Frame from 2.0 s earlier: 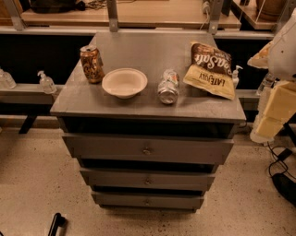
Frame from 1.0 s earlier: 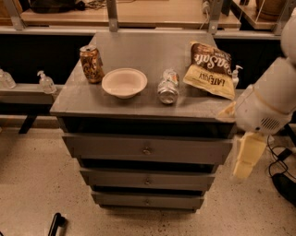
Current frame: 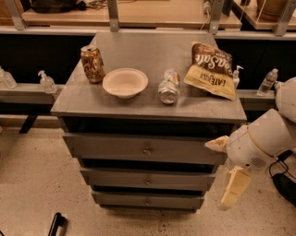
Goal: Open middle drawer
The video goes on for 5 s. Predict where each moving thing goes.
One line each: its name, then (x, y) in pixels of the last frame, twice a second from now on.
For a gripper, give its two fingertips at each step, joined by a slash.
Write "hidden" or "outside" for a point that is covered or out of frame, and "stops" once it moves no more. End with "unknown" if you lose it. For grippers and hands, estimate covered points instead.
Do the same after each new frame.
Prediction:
robot gripper: (205, 145)/(221, 208) (192, 158)/(202, 219) (179, 167)/(179, 226) (178, 166)/(177, 224) (179, 168)/(178, 224) (179, 171)/(180, 223) (180, 174)/(181, 223) (179, 173)/(180, 222) (179, 172)/(177, 221) (178, 170)/(176, 219) (177, 168)/(175, 215)

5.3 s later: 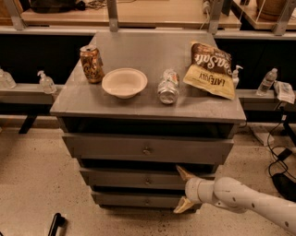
robot gripper: (176, 166)/(174, 212) (176, 167)/(174, 202) (175, 169)/(173, 192) (174, 170)/(172, 186) (174, 171)/(172, 187) (174, 172)/(172, 188) (174, 172)/(172, 190) (174, 172)/(172, 193) (174, 172)/(172, 195) (173, 175)/(172, 198) (173, 176)/(172, 198)

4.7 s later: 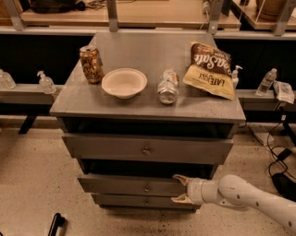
robot gripper: (173, 176)/(172, 199) (173, 176)/(172, 198) (173, 176)/(172, 198) (173, 176)/(172, 201) (174, 174)/(174, 210) (173, 176)/(176, 216) (172, 178)/(179, 222) (168, 174)/(173, 214) (166, 172)/(169, 208) (166, 170)/(167, 204) (167, 171)/(167, 203)

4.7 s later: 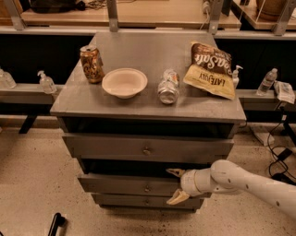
robot gripper: (166, 170)/(167, 203) (167, 172)/(167, 203) (167, 173)/(166, 203) (167, 174)/(166, 205) (167, 175)/(167, 206) (167, 175)/(167, 206) (167, 176)/(167, 206) (167, 176)/(167, 206) (167, 176)/(168, 207) (167, 176)/(168, 207) (168, 175)/(169, 209)

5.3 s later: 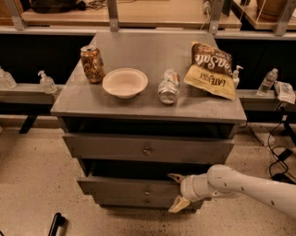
robot gripper: (168, 175)/(169, 211) (170, 176)/(172, 214) (176, 180)/(179, 221) (179, 176)/(181, 217) (176, 172)/(178, 208) (173, 180)/(173, 191) (174, 181)/(174, 184) (174, 178)/(174, 181) stops

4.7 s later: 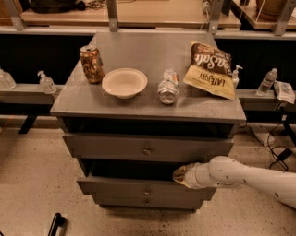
gray drawer with round knob: (147, 185) (147, 186) (147, 188) (147, 189) (147, 190) stops
robot gripper: (173, 174)/(173, 178) (173, 177)/(174, 181) (174, 179)/(174, 183) (174, 182)/(174, 186) (173, 185)/(173, 188) (173, 187)/(173, 191) (168, 186)/(168, 190) (162, 182)/(163, 186) (162, 181)/(162, 185) (163, 183)/(163, 187) (163, 185)/(164, 189)

